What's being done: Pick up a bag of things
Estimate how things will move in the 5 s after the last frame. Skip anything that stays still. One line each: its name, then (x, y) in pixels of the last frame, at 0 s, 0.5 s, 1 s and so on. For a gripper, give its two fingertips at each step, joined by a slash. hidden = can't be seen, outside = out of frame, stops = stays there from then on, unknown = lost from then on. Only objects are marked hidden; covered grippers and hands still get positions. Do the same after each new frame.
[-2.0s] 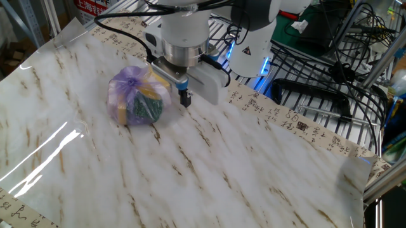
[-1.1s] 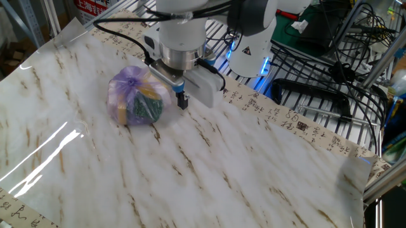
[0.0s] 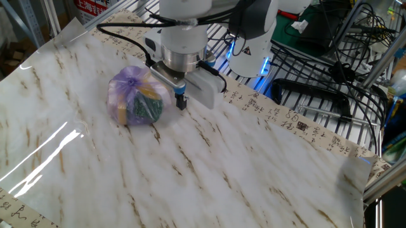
gripper: (181, 107)/(181, 107) (181, 107)/(181, 107) (188, 112)/(188, 112) (193, 121)/(193, 121) (178, 117)/(178, 117) (170, 116)/(170, 116) (170, 115)/(170, 115) (171, 114)/(171, 114) (166, 117)/(166, 117) (159, 121)/(159, 121) (159, 121)/(159, 121)

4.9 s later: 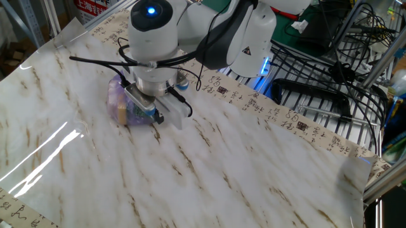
gripper: (159, 121)/(159, 121) (159, 121)/(159, 121) (158, 121)/(158, 121) (158, 121)/(158, 121) (160, 121)/(160, 121) (166, 119)/(166, 119) (160, 110)/(160, 110) (150, 93)/(150, 93) (144, 81)/(144, 81) (140, 77)/(140, 77) (136, 75)/(136, 75)

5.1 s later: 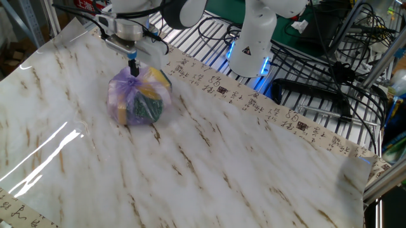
gripper: (136, 75)/(136, 75) (136, 75)/(136, 75) (135, 75)/(135, 75) (135, 74)/(135, 74) (130, 72)/(130, 72) (132, 73)/(132, 73) (132, 73)/(132, 73) (132, 73)/(132, 73) (132, 73)/(132, 73) (132, 73)/(132, 73) (122, 71)/(142, 84)

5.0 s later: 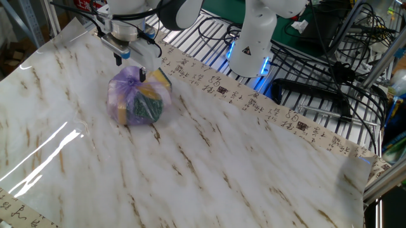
purple plastic bag of sponges: (139, 96) (139, 96) (139, 96) (139, 96) (139, 96) (139, 96) (139, 96) (140, 96) (139, 95) (136, 87) (143, 83)
gripper: (122, 66)/(142, 80) (123, 74)/(143, 88) (123, 75)/(143, 89) (123, 76)/(143, 89) (123, 76)/(143, 89) (123, 76)/(143, 89) (123, 76)/(143, 89) (123, 76)/(143, 89) (132, 81)/(132, 82) (132, 69)/(132, 69) (140, 66)/(140, 66)

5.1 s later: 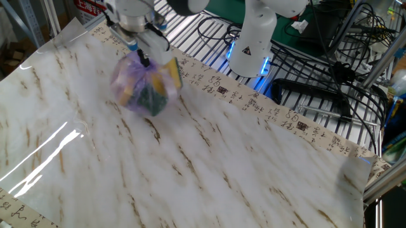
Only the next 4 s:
purple plastic bag of sponges: (145, 83) (155, 84) (162, 88) (164, 92) (164, 95) (165, 99) (165, 103) (165, 107) (166, 108)
gripper: (146, 65)/(146, 65) (156, 65)/(156, 65) (163, 69)/(163, 69) (168, 75)/(168, 76) (169, 80)/(169, 80) (169, 82)/(169, 82) (169, 82)/(169, 82) (169, 82)/(169, 82) (159, 76)/(175, 94)

